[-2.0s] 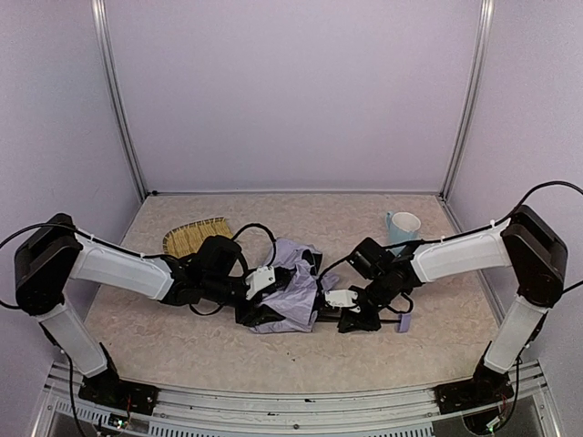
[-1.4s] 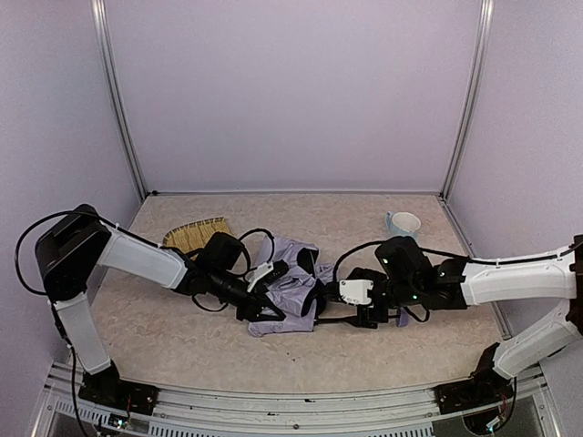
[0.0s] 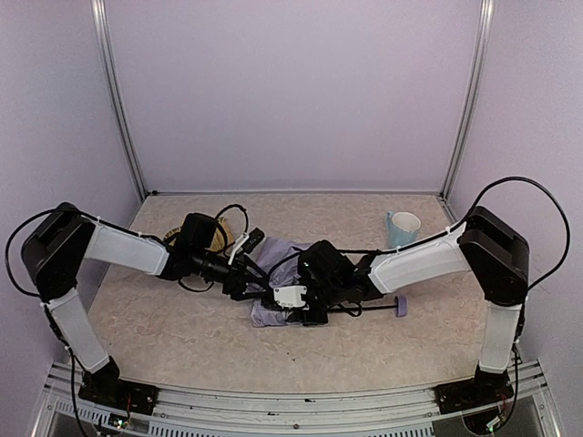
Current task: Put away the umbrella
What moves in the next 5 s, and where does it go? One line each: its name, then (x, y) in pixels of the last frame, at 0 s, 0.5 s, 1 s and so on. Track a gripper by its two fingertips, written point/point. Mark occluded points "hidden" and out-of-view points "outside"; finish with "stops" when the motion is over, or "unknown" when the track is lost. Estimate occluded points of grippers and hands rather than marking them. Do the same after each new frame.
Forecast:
lavender folding umbrella: (302, 288) (311, 298) (316, 304) (318, 303) (321, 301) (320, 296) (319, 296) (318, 298) (315, 306) (314, 320) (315, 321)
robot's left gripper: (269, 279)/(272, 293) (264, 281)/(268, 315) (288, 310)/(283, 353) (295, 302)/(295, 334) (299, 314)/(299, 331) (298, 316)/(299, 327) (298, 321)/(298, 330) (285, 307)/(287, 332) (265, 272)/(271, 316) (287, 302)/(285, 345) (298, 316)/(295, 344)
robot's right gripper: (290, 322)/(289, 308) (301, 334)/(299, 324) (302, 335)/(300, 329) (305, 333)/(303, 328) (323, 324)/(322, 311) (327, 323)/(327, 287) (314, 332)/(310, 304) (309, 323)/(308, 312) (309, 327)/(308, 318) (313, 342)/(312, 337) (314, 338)/(314, 331)

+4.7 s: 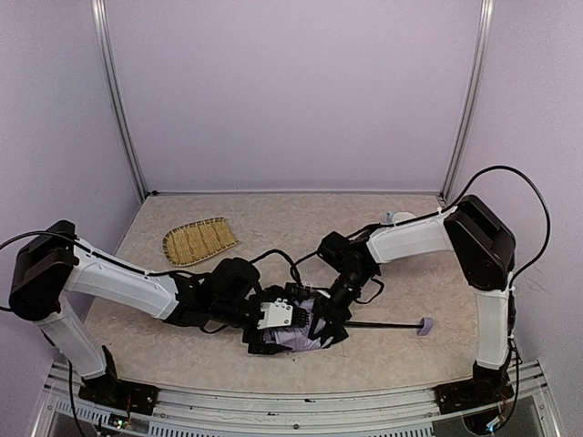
lavender folding umbrella: (314, 322) (315, 320) (315, 320) (315, 318) (316, 312) (322, 309) (322, 278) (324, 209) (322, 205) (319, 207) (317, 209)
robot's left gripper: (295, 307)/(290, 349) (298, 321)/(297, 341) (297, 324)/(296, 337) (295, 327)/(295, 337) (286, 309)/(285, 336) (267, 285)/(277, 301) (245, 242)/(261, 272) (237, 176)/(251, 199) (243, 206)/(262, 239) (282, 261)/(286, 299) (296, 289)/(296, 294)
robot's right gripper: (313, 339)/(312, 335) (318, 337)/(319, 324) (333, 326)/(335, 293) (315, 339)/(313, 305) (310, 325)/(310, 315) (319, 320)/(319, 311) (325, 284)/(326, 274) (332, 207)/(335, 195) (329, 218)/(331, 206) (324, 225)/(325, 213) (324, 212)/(325, 199)

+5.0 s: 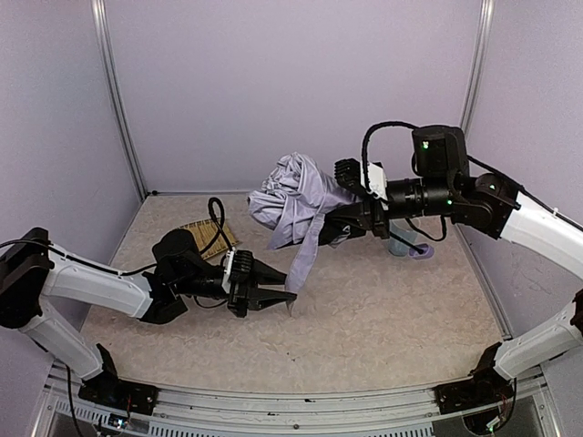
lavender folding umbrella: (317, 208) (318, 225) (314, 261) (306, 305) (305, 315) (303, 323) (304, 321) (307, 319) (313, 314) (319, 309) (323, 306)
robot's left gripper: (297, 282)/(295, 295) (286, 266)/(286, 266) (291, 233)/(291, 233) (291, 283)/(291, 283) (285, 252)/(288, 265) (235, 203)/(253, 224) (276, 292)/(276, 337) (288, 305)/(285, 336) (297, 306)/(295, 324) (304, 306)/(300, 321) (305, 309)/(301, 322)
robot's right gripper: (324, 212)/(324, 199) (330, 214)/(330, 201) (318, 270)/(317, 257) (303, 337)/(301, 327) (301, 344)/(300, 336) (301, 339)/(301, 334) (302, 335)/(301, 331) (303, 333)/(302, 330) (319, 328)/(319, 316) (343, 311)/(347, 290) (323, 335)/(329, 297)

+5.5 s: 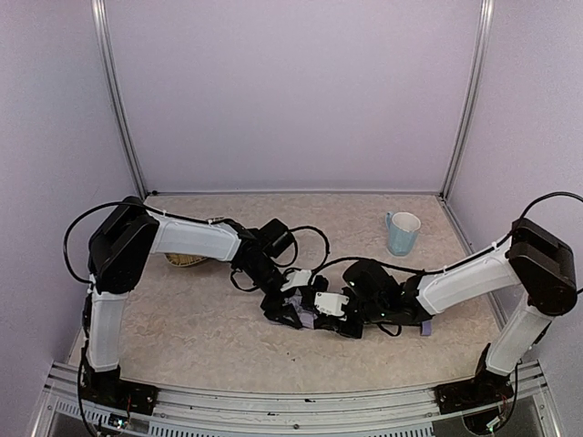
lavender folding umbrella: (323, 308) (318, 319) (318, 319) (318, 318) (316, 316) (315, 313) (312, 307) (311, 300) (312, 292) (312, 283) (311, 264)
robot's left gripper: (305, 309)/(299, 330) (281, 298)/(280, 336) (286, 305)/(288, 342) (277, 291)/(286, 330) (286, 289)/(288, 328) (292, 305)/(291, 329) (291, 296)/(293, 325) (290, 284)/(296, 317) (288, 292)/(290, 306) (284, 294)/(285, 301) (281, 262)/(284, 271)
robot's right gripper: (323, 324)/(324, 315) (317, 327)/(317, 316) (317, 328)/(316, 318) (318, 325)/(317, 315) (317, 324)/(316, 315) (317, 318)/(316, 311) (318, 314)/(318, 307) (317, 305)/(318, 299) (316, 305)/(316, 299) (317, 307)/(320, 282) (330, 278)/(339, 248)

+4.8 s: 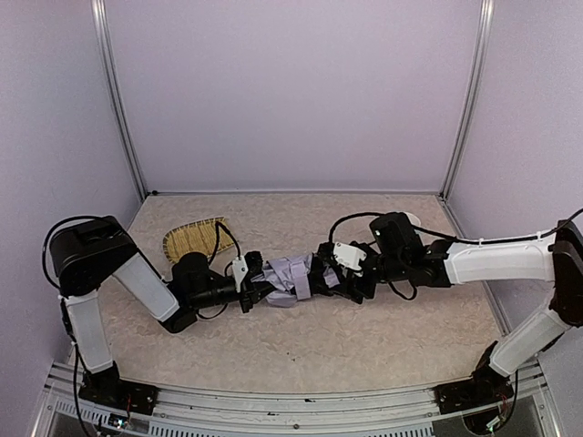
lavender folding umbrella: (312, 277) (310, 233) (309, 159) (315, 148) (317, 141) (320, 163) (324, 209) (329, 255) (326, 283) (324, 306) (321, 303)
robot's left gripper: (279, 273)/(282, 281) (280, 232)/(284, 241) (270, 168)/(276, 178) (277, 157)/(283, 168) (280, 155)/(286, 166) (276, 133)/(282, 141) (278, 183)/(277, 194) (288, 235)/(283, 247) (297, 256)/(293, 266) (293, 284)/(293, 287) (288, 301)/(288, 302)
robot's right gripper: (329, 291)/(337, 261) (339, 235)/(356, 200) (334, 242)/(343, 206) (315, 244)/(316, 214) (305, 243)/(305, 242) (299, 271)/(299, 271) (326, 189)/(326, 189) (327, 169)/(327, 168) (312, 199)/(312, 198) (297, 280)/(297, 279) (290, 317)/(289, 313)

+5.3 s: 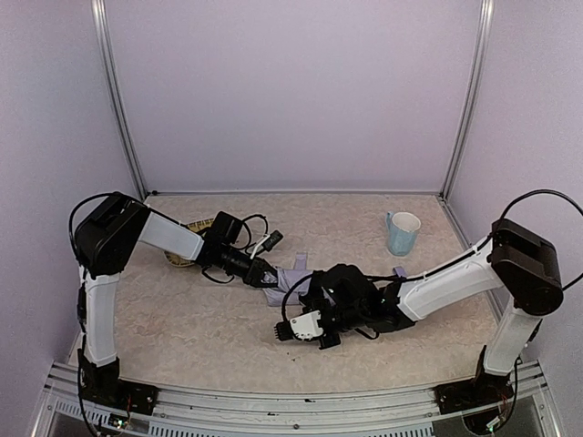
lavender folding umbrella: (318, 289) (318, 289) (321, 296) (323, 303) (326, 309) (327, 310) (326, 310) (324, 310) (321, 314) stops
robot's left gripper: (283, 284)/(284, 285) (284, 285)/(285, 288) (290, 297)/(290, 300) (292, 301)/(293, 305) (293, 302)/(294, 306) (294, 304)/(294, 308) (294, 304)/(294, 307) (282, 305)/(283, 315) (265, 300)/(270, 331) (279, 287)/(285, 329) (291, 304)/(288, 341)
robot's right gripper: (291, 336)/(289, 330) (289, 231)/(295, 209) (293, 259)/(304, 248) (295, 289)/(303, 282) (305, 275)/(305, 275) (314, 268)/(320, 260) (321, 331)/(328, 294) (321, 320)/(322, 311) (322, 329)/(322, 322) stops

